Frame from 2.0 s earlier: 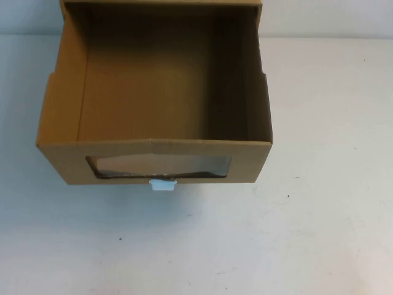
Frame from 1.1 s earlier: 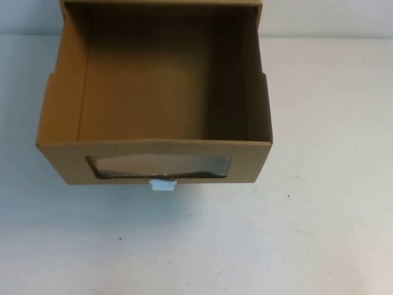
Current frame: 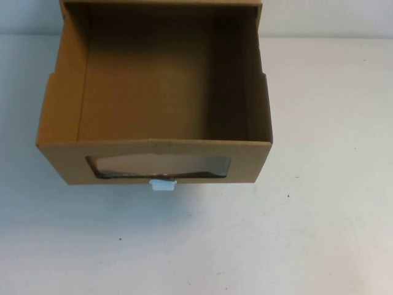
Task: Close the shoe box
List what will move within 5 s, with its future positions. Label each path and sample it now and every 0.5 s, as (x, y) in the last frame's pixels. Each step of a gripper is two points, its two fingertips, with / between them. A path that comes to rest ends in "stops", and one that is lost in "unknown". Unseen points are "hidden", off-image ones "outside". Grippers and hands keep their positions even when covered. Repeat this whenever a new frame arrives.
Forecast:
brown cardboard shoe box drawer: (156, 96) (156, 96) (156, 96) (156, 96) (156, 96) (156, 96) (156, 96) (156, 96) (156, 96) (156, 96) (153, 85)
right gripper: outside outside outside outside outside outside outside (314, 149)/(315, 162) (212, 161)/(215, 175) (110, 174)/(115, 187) (95, 132)/(101, 147)

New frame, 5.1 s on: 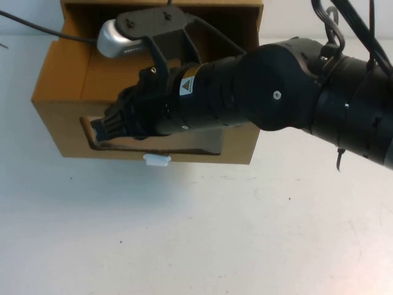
brown cardboard shoe box drawer: (152, 82) (156, 70) (160, 57) (160, 50) (161, 52) (161, 47) (161, 40) (162, 41) (162, 37) stops
right gripper: (92, 124)/(98, 139) (118, 94)/(123, 109) (143, 65)/(147, 80) (162, 39)/(165, 54) (172, 32)/(174, 47) (168, 29)/(170, 44) (166, 15)/(168, 30) (171, 20)/(173, 35) (224, 4)/(225, 14) outside outside

